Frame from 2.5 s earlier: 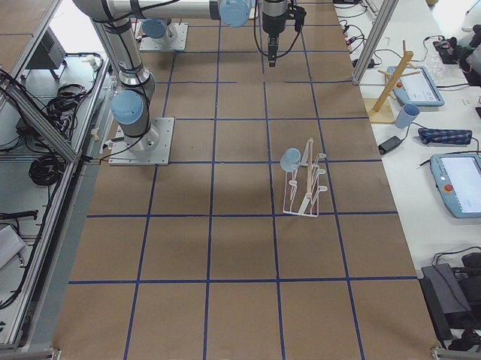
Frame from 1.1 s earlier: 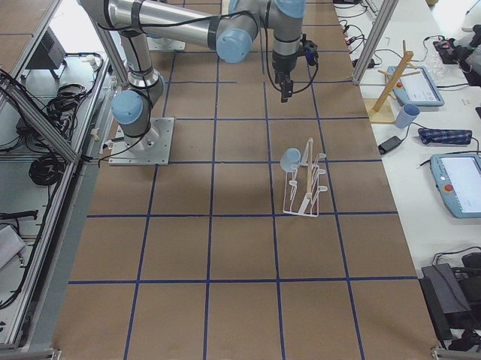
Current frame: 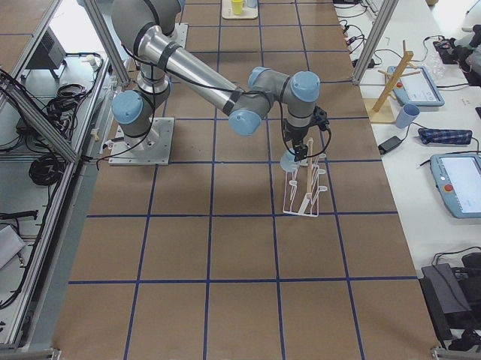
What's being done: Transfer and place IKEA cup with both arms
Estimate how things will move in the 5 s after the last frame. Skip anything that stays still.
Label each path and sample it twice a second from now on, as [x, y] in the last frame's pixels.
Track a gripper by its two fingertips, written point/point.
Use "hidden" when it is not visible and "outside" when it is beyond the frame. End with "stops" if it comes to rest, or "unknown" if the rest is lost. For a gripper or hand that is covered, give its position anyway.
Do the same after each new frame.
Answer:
light blue cup: [291, 160] [291, 160] [291, 160] [291, 160] [291, 159] [291, 157] [289, 148] [287, 131] [282, 81] [278, 42] hidden
robot's right gripper: [288, 141]/[297, 160] [290, 144]/[299, 163] [291, 145]/[300, 163] [290, 147]/[299, 165] [290, 148]/[298, 164] [292, 149]/[298, 163] [294, 145]/[301, 159] [286, 124]/[293, 138] [280, 79]/[286, 96] [281, 22]/[286, 41] outside/[282, 1]

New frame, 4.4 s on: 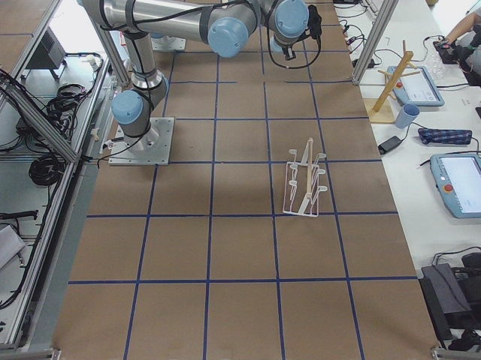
robot's right gripper: [281, 34]/[286, 53] outside/[283, 7] outside outside outside outside outside outside outside/[274, 1] [272, 17]/[270, 40] [275, 39]/[271, 56]

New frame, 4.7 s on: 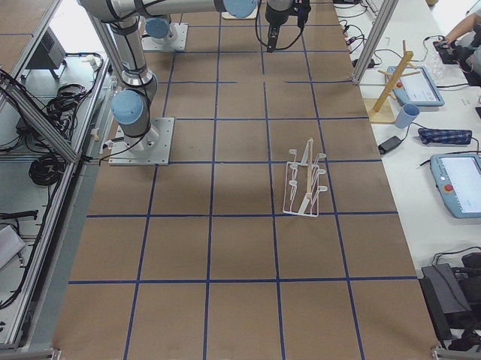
robot's left gripper: outside outside outside outside outside outside [248, 0]/[247, 1] [247, 2]/[247, 4] outside/[248, 0] outside outside
robot's right gripper: [272, 28]/[270, 49] [275, 39]/[272, 55] [275, 39]/[272, 55] [269, 42]/[266, 57] stops

